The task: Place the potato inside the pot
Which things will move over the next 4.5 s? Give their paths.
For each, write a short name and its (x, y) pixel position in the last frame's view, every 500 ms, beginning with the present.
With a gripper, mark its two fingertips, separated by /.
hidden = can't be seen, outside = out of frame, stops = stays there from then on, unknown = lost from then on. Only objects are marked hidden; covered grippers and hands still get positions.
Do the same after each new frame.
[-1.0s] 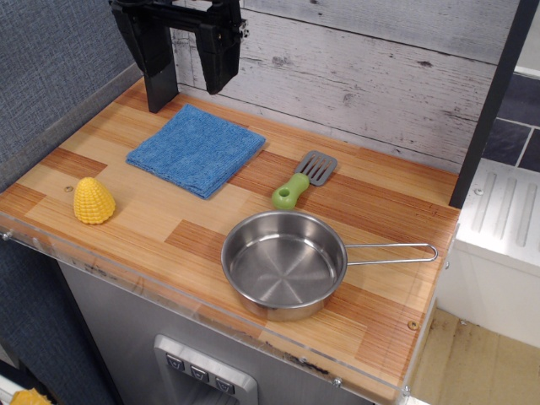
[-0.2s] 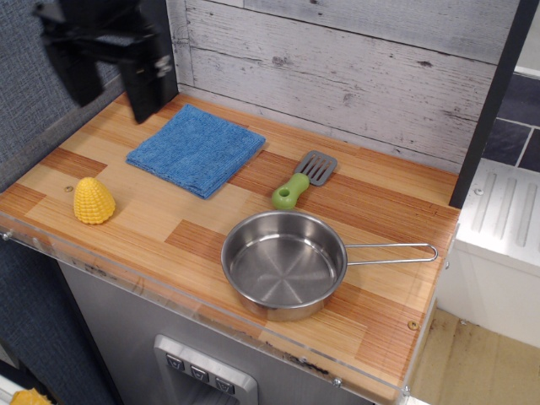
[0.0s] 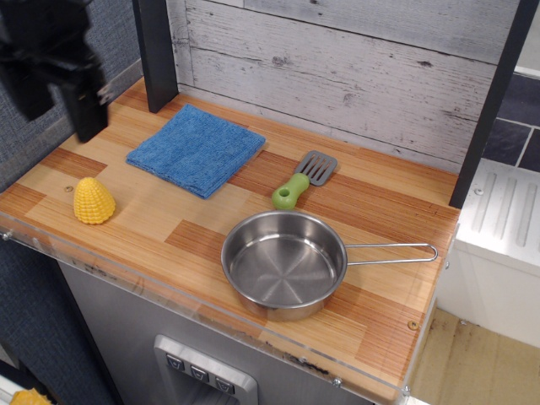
yellow toy corn: (94, 202) (94, 202) (94, 202) (95, 202) (118, 183) (182, 150) (264, 204) (280, 253) (285, 264) (285, 264)
black robot gripper: (35, 117)/(87, 139) (23, 164)/(73, 189) (47, 187)/(94, 207) (76, 192)/(115, 208) (103, 173)/(143, 188) (165, 141)/(211, 156) (245, 191)/(292, 210) (254, 227)/(305, 251) (245, 201)/(308, 225) (180, 155)/(243, 175)

